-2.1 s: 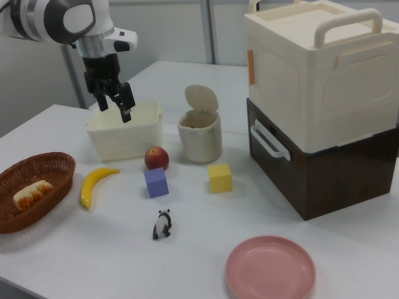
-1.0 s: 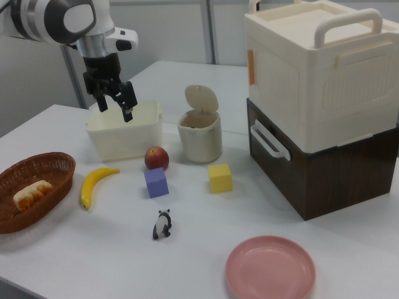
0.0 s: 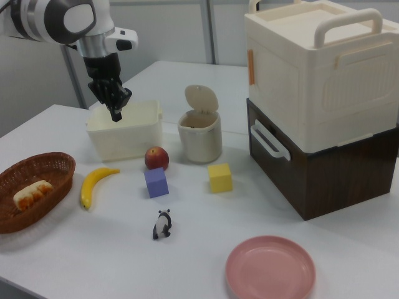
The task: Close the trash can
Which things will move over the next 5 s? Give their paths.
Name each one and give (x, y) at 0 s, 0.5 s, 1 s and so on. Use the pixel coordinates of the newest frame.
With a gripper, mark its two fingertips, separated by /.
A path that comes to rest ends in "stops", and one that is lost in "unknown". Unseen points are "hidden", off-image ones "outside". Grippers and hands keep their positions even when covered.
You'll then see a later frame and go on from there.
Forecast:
small cream lidded trash can: (201, 128) (201, 128) (201, 128) (201, 128) (201, 128) (201, 128) (201, 128) (201, 129) (200, 132) (200, 134) (200, 136)
gripper: (118, 120)/(118, 120) (148, 99)/(147, 98) (190, 78)/(190, 78) (197, 70)/(195, 70) (194, 68)/(193, 68) (196, 72)/(195, 72) (199, 80)/(198, 80) (201, 86)/(200, 86) (204, 91)/(203, 91) (207, 103)/(206, 103) (207, 115)/(206, 115)

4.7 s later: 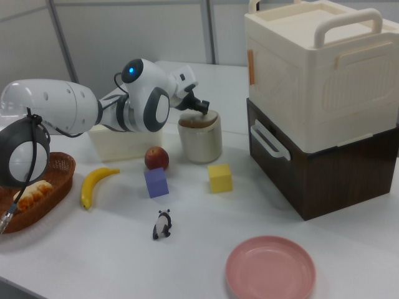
small cream lidded trash can: (200, 136) (200, 136) (200, 136) (200, 136) (200, 136) (198, 137) (196, 138) (193, 139) (192, 139) stops
gripper: (207, 111)/(206, 111) (206, 115)/(206, 115) (206, 115)/(205, 115) (206, 116)/(205, 116) (205, 116)/(205, 116) (200, 118)/(199, 118) (199, 118)/(199, 118) (199, 117)/(198, 117) (195, 116)/(195, 116) stops

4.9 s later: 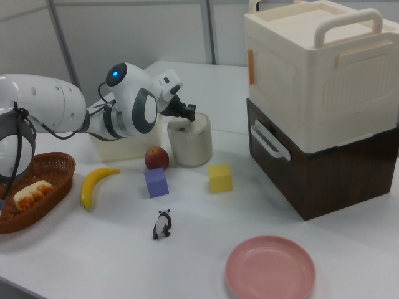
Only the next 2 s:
gripper: (193, 118)/(193, 118) (191, 93)/(190, 93) (140, 116)/(138, 116) (131, 119)/(111, 117) (130, 111)/(107, 107)

